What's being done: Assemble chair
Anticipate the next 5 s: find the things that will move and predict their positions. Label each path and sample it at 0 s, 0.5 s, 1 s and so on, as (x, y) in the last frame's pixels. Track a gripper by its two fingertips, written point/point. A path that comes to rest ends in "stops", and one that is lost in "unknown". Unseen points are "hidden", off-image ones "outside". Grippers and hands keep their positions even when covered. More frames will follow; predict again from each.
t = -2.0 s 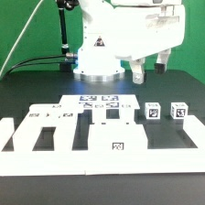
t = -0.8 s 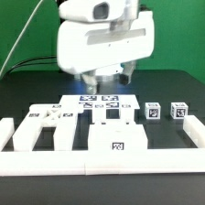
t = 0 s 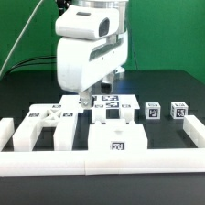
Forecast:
white chair seat: (118, 136) (118, 136) (118, 136) (118, 136) (118, 136) (123, 136) (128, 136) (141, 136) (175, 142) stops
gripper: (89, 106)/(108, 95) (88, 108)/(116, 99) (84, 108)/(121, 105) (84, 112)/(121, 110) (81, 135)/(117, 133) (88, 136)/(111, 135) (99, 136)/(100, 136) (112, 136)/(113, 136) (144, 141)/(146, 140) (145, 143)/(147, 143) (135, 144)/(157, 143)

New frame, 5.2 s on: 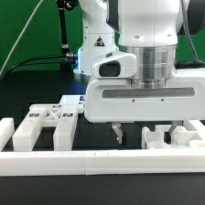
gripper: (128, 144)/(164, 143) (126, 143)/(164, 142) (109, 115)/(146, 114) (116, 111)/(153, 113) (119, 102)/(154, 100) (116, 109)/(149, 107) (116, 110)/(148, 108) (115, 108)/(146, 106) (109, 111)/(140, 109) (110, 113)/(139, 111) (113, 114)/(142, 113)

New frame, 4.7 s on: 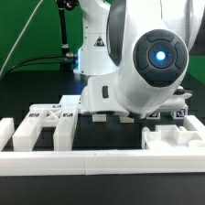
white chair leg: (126, 112) (126, 112) (129, 105) (133, 98) (141, 91) (158, 83) (171, 81) (181, 86) (189, 95) (194, 106) (200, 117)
gripper: (112, 113)/(141, 111) (113, 115)/(142, 113) (121, 114)/(134, 113) (121, 114)/(134, 113) (131, 86)/(146, 85) (147, 78)/(163, 76) (162, 69)/(180, 68) (179, 69)/(197, 68) (185, 77)/(203, 76) (190, 90)/outside (194, 100)/outside

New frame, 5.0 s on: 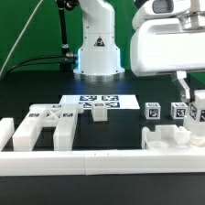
white chair seat: (175, 142) (175, 142) (174, 141) (173, 140) (173, 140) (173, 140) (173, 140) (173, 140) (173, 140) (169, 139) (156, 138)
white chair leg: (200, 117) (201, 119) (200, 121) (199, 123) (199, 123) (199, 123) (199, 123) (199, 123) (199, 123) (194, 122) (175, 121)
gripper: (194, 100)/outside (198, 102)/outside (195, 108)/outside (194, 108)/outside (184, 109)/outside (183, 110)/outside (182, 113)/outside (183, 114)/outside (193, 113)/outside (188, 112)/outside (167, 112)/(184, 116)

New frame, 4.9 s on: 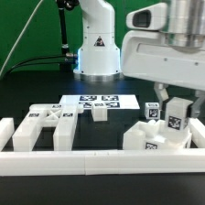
white chair seat: (157, 138) (152, 136) (153, 138) (153, 139) (153, 139) (153, 139) (152, 138) (152, 138) (163, 138) (172, 141) (174, 143)
white chair leg: (177, 121) (167, 121) (165, 123) (164, 124) (164, 124) (164, 124) (164, 123) (167, 124) (180, 126) (192, 127) (197, 127)
gripper: (171, 111)/(189, 116) (162, 110)/(178, 116) (156, 111)/(195, 120) (151, 111)/(194, 118) (144, 107)/(182, 108) (155, 108)/(188, 105) (154, 112)/(184, 109) (161, 111)/(178, 111) (167, 115)/(186, 117) (180, 115)/(196, 119) (186, 113)/(196, 117)

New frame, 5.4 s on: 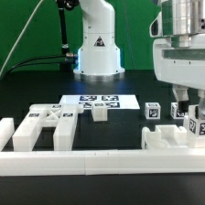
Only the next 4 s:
gripper: (188, 112)/(200, 116) (188, 112)/outside (186, 116)/outside (192, 116)/outside (190, 116)/outside (197, 115)/outside (187, 114)/outside (181, 117)/outside (188, 122)/outside

